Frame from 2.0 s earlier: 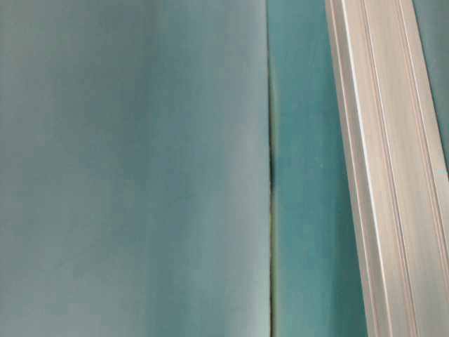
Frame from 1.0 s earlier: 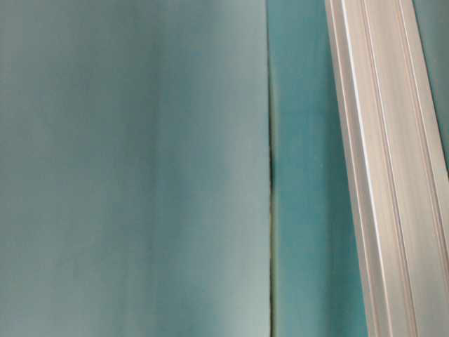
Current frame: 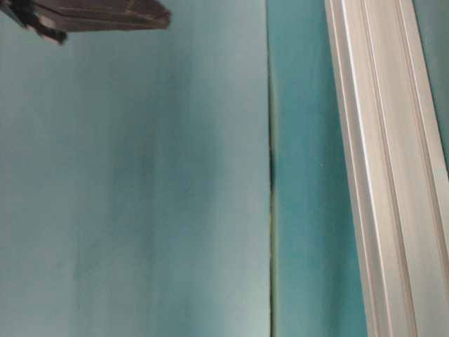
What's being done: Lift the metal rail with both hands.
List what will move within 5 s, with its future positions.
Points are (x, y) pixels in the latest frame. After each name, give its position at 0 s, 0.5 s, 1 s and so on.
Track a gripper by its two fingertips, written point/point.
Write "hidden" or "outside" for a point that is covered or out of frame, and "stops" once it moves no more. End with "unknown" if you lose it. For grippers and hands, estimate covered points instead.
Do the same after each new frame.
aluminium rail: (398, 171) (398, 171) (398, 171) (398, 171) (398, 171) (398, 171) (398, 171) (398, 171) (398, 171) (390, 170) (378, 169)
left gripper: outside outside (222, 336)/(205, 336) (259, 336)/(236, 336) (308, 336)/(277, 336) (358, 336)/(321, 336) (421, 336)/(372, 336) (432, 336)/(375, 336) (439, 336)/(383, 336) (437, 336)/(381, 336) (429, 336)/(373, 336)
right gripper: (168, 23)/(170, 14) (213, 33)/(216, 23) (227, 44)/(247, 3) (240, 49)/(266, 0) (269, 45)/(298, 0) (308, 38)/(340, 0) (353, 32)/(389, 0) (359, 36)/(396, 0) (361, 24)/(398, 0) (354, 17)/(392, 0) (342, 13)/(381, 0)

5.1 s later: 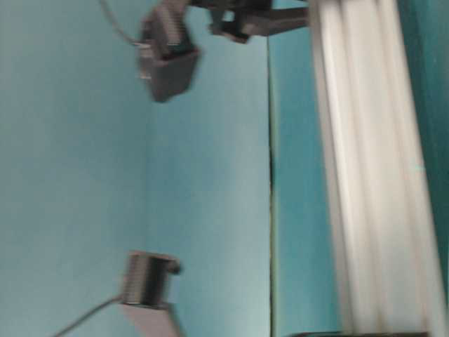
aluminium rail: (375, 169) (247, 173) (126, 177) (17, 181) hidden hidden hidden hidden hidden (186, 159) (280, 166)
left gripper: (428, 336)/(372, 336) outside outside outside outside outside outside outside outside (206, 318)/(183, 317) (302, 322)/(271, 315)
right gripper: (340, 12)/(379, 0) (227, 17)/(257, 0) outside outside outside outside outside outside outside outside (256, 0)/(285, 0)

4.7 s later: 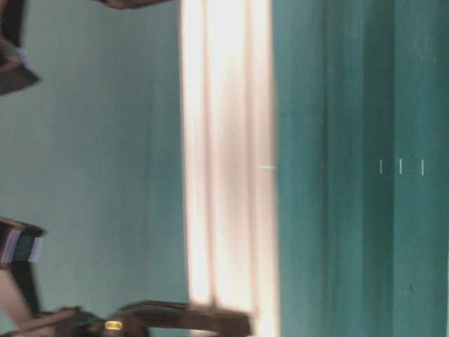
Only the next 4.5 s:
aluminium rail: (230, 166) (307, 166) (356, 168) (382, 171) (390, 171) (394, 172) (398, 172) stops
left gripper: (251, 326)/(224, 317) (330, 320)/(297, 313) (383, 327)/(343, 317) (410, 333)/(367, 321) (417, 333)/(374, 321) (420, 333)/(377, 321) (424, 334)/(380, 322) (423, 329)/(379, 323) (421, 322)/(377, 324) (420, 318)/(375, 324)
right gripper: (203, 0)/(228, 0) (285, 0)/(317, 0) (333, 0)/(370, 0) (358, 0)/(397, 0) (367, 0)/(406, 0) (371, 0)/(410, 0) (375, 0)/(415, 0) stops

